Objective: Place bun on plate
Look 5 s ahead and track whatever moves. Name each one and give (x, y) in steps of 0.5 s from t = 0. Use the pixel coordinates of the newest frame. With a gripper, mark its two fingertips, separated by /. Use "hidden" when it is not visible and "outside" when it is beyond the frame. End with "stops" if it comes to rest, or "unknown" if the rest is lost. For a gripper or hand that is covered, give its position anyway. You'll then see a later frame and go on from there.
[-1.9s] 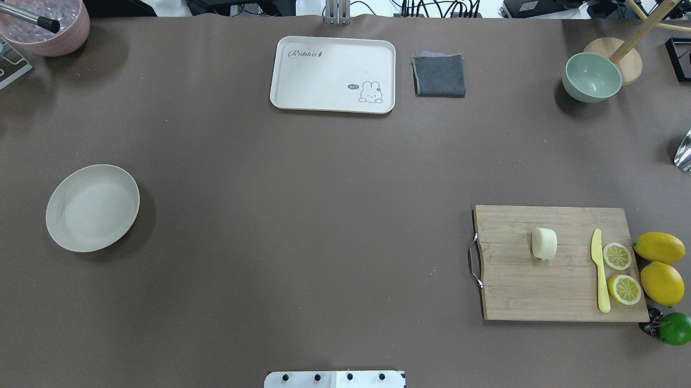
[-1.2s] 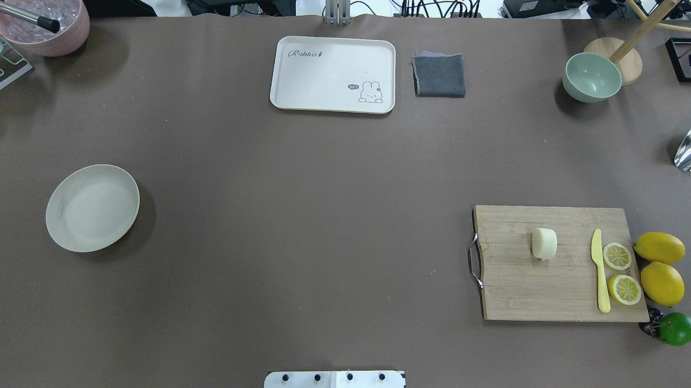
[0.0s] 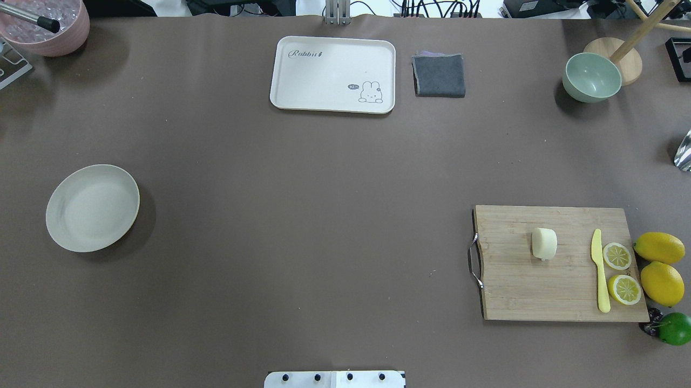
round cream plate: (93, 208) (93, 208) (93, 208) (93, 208) (93, 208) (93, 208) (93, 208) (93, 207) (100, 202) (106, 196) (150, 161)
robot's left gripper: outside outside outside outside/(13, 85) (8, 126)/(40, 137) (25, 154)/(52, 169) (39, 169)/(61, 184) (48, 177)/(68, 193) (60, 183)/(73, 195) (71, 182)/(72, 183) (105, 142)/(107, 143)
robot's right gripper: (687, 58)/outside (686, 59)/outside (665, 59)/outside (630, 56)/(675, 59) (619, 52)/(664, 54) (618, 50)/(664, 50) (619, 51)/(665, 52) (623, 51)/(670, 51) (624, 50)/(671, 50) (623, 50)/(670, 50) (618, 53)/(665, 52)

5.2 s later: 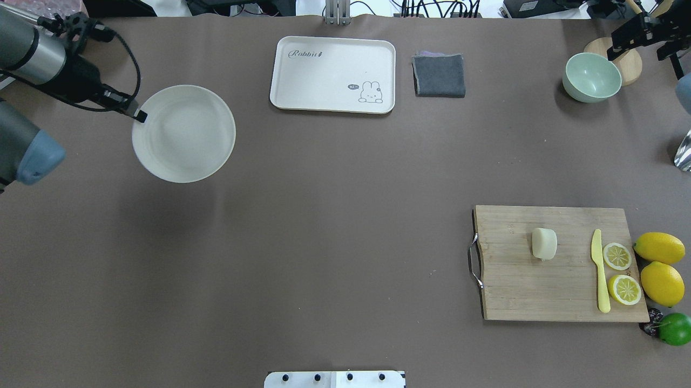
round cream plate: (184, 134) (267, 133) (317, 173) (328, 191) (330, 202) stops
robot's left gripper: (144, 118)/(145, 118) (222, 120)/(224, 121) (276, 166)/(278, 166) (293, 190)/(295, 190) (290, 185)/(300, 186) (273, 166)/(307, 172) (213, 105)/(248, 112) (150, 65)/(186, 71) (110, 54)/(146, 61) (95, 53)/(132, 61) (85, 50)/(122, 57)
robot's right gripper: (611, 56)/(658, 55) (605, 56)/(651, 55) (598, 60)/(644, 58) (594, 63)/(639, 61) (592, 64)/(638, 61) (592, 67)/(636, 65) (581, 86)/(624, 83) (568, 129)/(609, 126) (538, 182)/(580, 180) (524, 213)/(566, 210) (528, 229)/(569, 225)

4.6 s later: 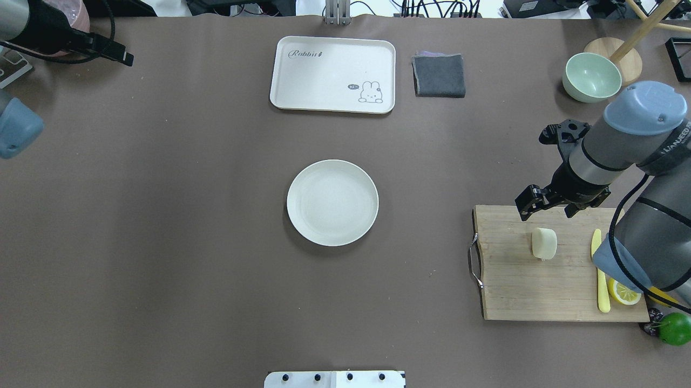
white steamed bun: (544, 244) (544, 244) (544, 244) (544, 244) (541, 243) (530, 227) (496, 179) (441, 151) (387, 152) (367, 165) (347, 179)
robot's left gripper: (94, 53)/(131, 60) (83, 50)/(120, 58) (76, 54)/(113, 61) (68, 60)/(106, 67) (61, 63)/(99, 70) (58, 58)/(96, 65) (62, 58)/(100, 65) (79, 66)/(115, 73) (87, 67)/(123, 74) (85, 70)/(120, 76) (76, 78)/(111, 84)
robot's right gripper: (524, 216)/(566, 213) (529, 230)/(570, 226) (532, 232)/(572, 228) (533, 237)/(564, 233) (532, 238)/(551, 236) (531, 226)/(535, 225) (498, 168)/(501, 167) (430, 136)/(433, 135) (379, 148)/(382, 147) (337, 176)/(340, 175) (324, 183)/(342, 177)

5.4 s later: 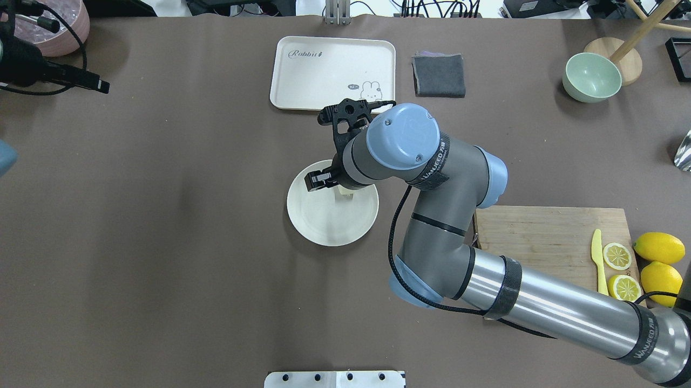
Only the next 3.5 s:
robot's left gripper: (69, 83)/(104, 89) (48, 78)/(85, 84) outside/(25, 46) outside outside outside outside outside
robot's right gripper: (314, 184)/(350, 175) (321, 164)/(362, 158) (402, 102)/(442, 99) (507, 49)/(547, 43) (608, 40)/(648, 33) (687, 40)/outside outside outside

